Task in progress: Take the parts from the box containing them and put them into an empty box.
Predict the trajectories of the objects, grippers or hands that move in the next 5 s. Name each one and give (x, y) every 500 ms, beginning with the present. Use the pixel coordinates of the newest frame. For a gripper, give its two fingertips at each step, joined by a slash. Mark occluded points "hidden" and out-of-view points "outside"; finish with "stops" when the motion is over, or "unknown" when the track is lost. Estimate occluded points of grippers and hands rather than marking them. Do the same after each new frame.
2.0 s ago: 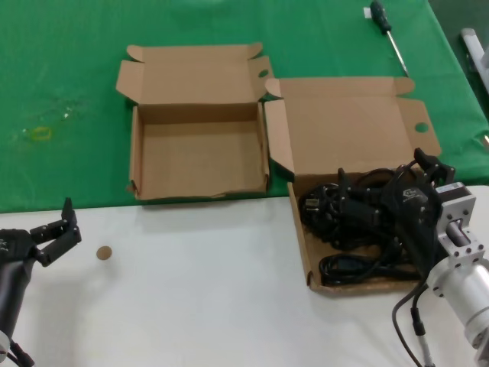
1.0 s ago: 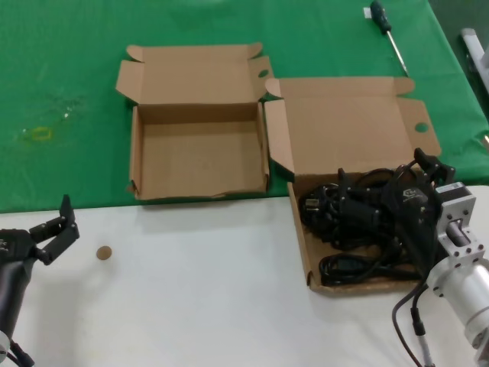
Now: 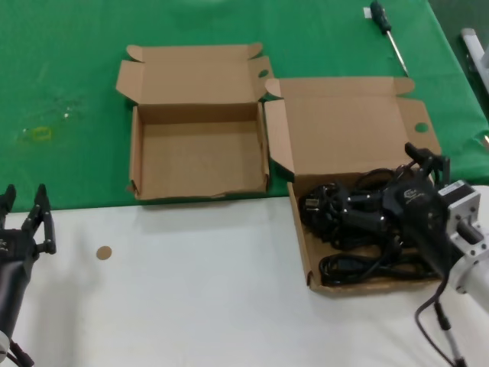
black coiled power cord: (362, 194) (362, 194) (362, 194) (362, 194) (362, 194) (362, 194) (362, 194) (362, 194) (363, 196) (364, 154) (296, 134)
robot's left gripper: (13, 192)/(44, 190) (24, 190)/(35, 190) stops
robot's right gripper: (341, 184)/(409, 148) (355, 189)/(410, 130) (365, 212)/(391, 135) (381, 222)/(384, 144) (390, 228)/(381, 155) (387, 226)/(379, 157) (375, 216)/(370, 160) (366, 205)/(363, 176) (366, 202)/(365, 188) (357, 160)/(358, 149) (288, 140)/(288, 129)

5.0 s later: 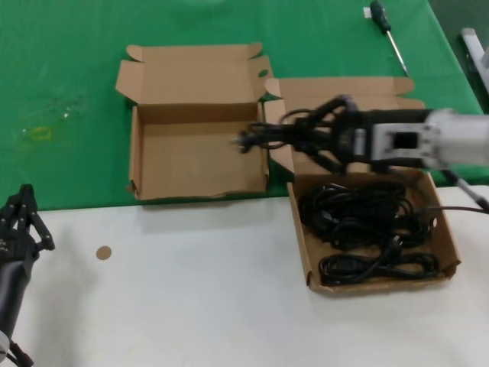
black coiled power cord: (296, 134) (222, 131) (207, 131) (205, 130) (204, 134) stops
robot's left gripper: (26, 190)/(33, 190) (26, 190)/(33, 190) (26, 190)/(33, 190) (26, 190)/(33, 190) (26, 190)/(33, 189) (26, 190)/(33, 189) (26, 190)/(33, 190) (22, 191)/(36, 190) (9, 194)/(48, 191) outside/(61, 195) outside/(68, 199)
robot's right gripper: (288, 140)/(288, 129) (218, 138)/(217, 126) (198, 139)/(198, 128) (199, 139)/(199, 128) (196, 142)/(195, 124) (199, 147)/(198, 110) (202, 150)/(202, 88) (207, 158)/(218, 86) (221, 161)/(253, 93) (247, 163)/(297, 107) (284, 166)/(347, 125)

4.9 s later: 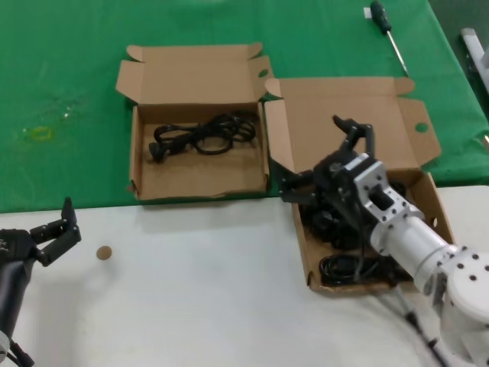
robot's right gripper: (276, 165)/(336, 121) (321, 171)/(391, 144) (344, 174)/(417, 155) stops

